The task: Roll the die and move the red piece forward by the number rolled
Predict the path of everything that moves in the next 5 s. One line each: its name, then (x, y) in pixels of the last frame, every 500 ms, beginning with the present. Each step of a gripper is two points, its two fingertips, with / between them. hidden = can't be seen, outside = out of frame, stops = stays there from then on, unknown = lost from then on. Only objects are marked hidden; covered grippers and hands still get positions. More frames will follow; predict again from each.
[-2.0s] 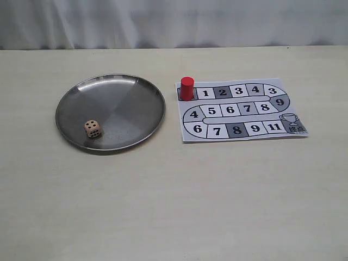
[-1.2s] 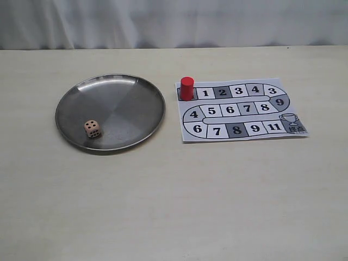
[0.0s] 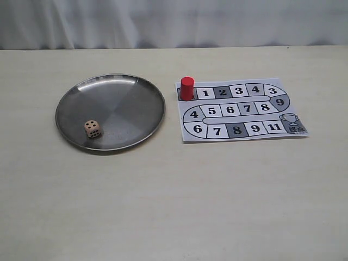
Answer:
wooden die: (92, 129) (92, 129) (92, 129) hidden hidden hidden (229, 72) (234, 123) (254, 144) stops
robot's right gripper: outside (274, 145)/(276, 144) (131, 140)/(156, 129) (78, 128)/(105, 115) (80, 132)/(94, 124) (115, 68)/(131, 63) (218, 69)/(232, 67) (213, 87)/(244, 83) (243, 47)/(250, 45) (273, 59)/(275, 58) (266, 133)/(268, 133)

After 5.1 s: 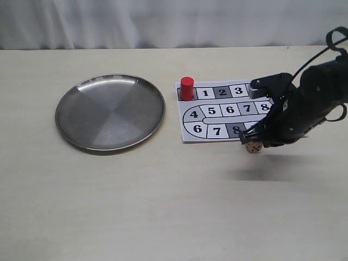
red cylindrical game piece: (187, 89) (187, 89) (187, 89) (187, 89) (187, 89) (187, 89) (187, 89) (187, 89) (191, 81) (206, 56) (207, 85)
robot's right gripper: (267, 141)/(269, 141) (263, 156)/(265, 156) (261, 154)/(263, 153) (262, 152)/(264, 152) (243, 107)/(247, 106) (177, 75)/(209, 69) (172, 82)/(200, 75) (178, 88)/(195, 83) (180, 86)/(194, 82) (201, 52)/(216, 49) (200, 84)/(214, 81)

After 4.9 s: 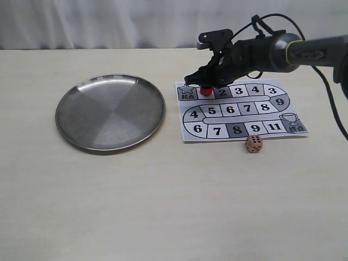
red cylindrical game piece: (207, 85) (207, 85) (220, 42) (223, 76) (223, 83) (227, 69) (238, 69) (241, 85) (243, 85) (253, 50) (257, 84)
robot's right gripper: (200, 84)/(214, 81) (201, 83)/(215, 80) (213, 37)/(229, 34) (216, 73)/(231, 71) (216, 84)/(230, 81) (218, 80)/(232, 77) (235, 46)/(250, 42) (235, 83)/(249, 80) (236, 83)/(250, 80) (246, 46)/(262, 43) (250, 83)/(265, 81)

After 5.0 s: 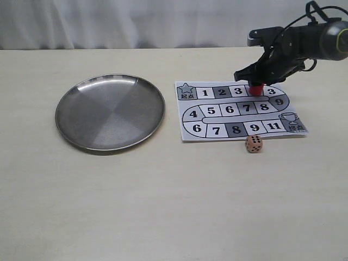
red cylindrical game piece: (257, 84) (257, 84) (266, 70) (276, 56) (280, 54) (284, 51) (287, 55) (290, 85) (282, 93) stops
robot's right gripper: (250, 83)/(265, 81) (250, 83)/(264, 81) (255, 76)/(271, 74) (269, 53)/(286, 50) (263, 84)/(278, 81) (263, 83)/(279, 81) (287, 36)/(305, 33) (286, 78)/(303, 76) (274, 92)/(290, 91) (272, 96)/(292, 96) (299, 40)/(306, 40)

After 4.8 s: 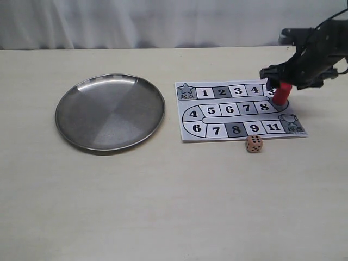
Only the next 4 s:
robot's right gripper: (271, 84)/(299, 84) (335, 8)/(338, 8) outside outside outside stops

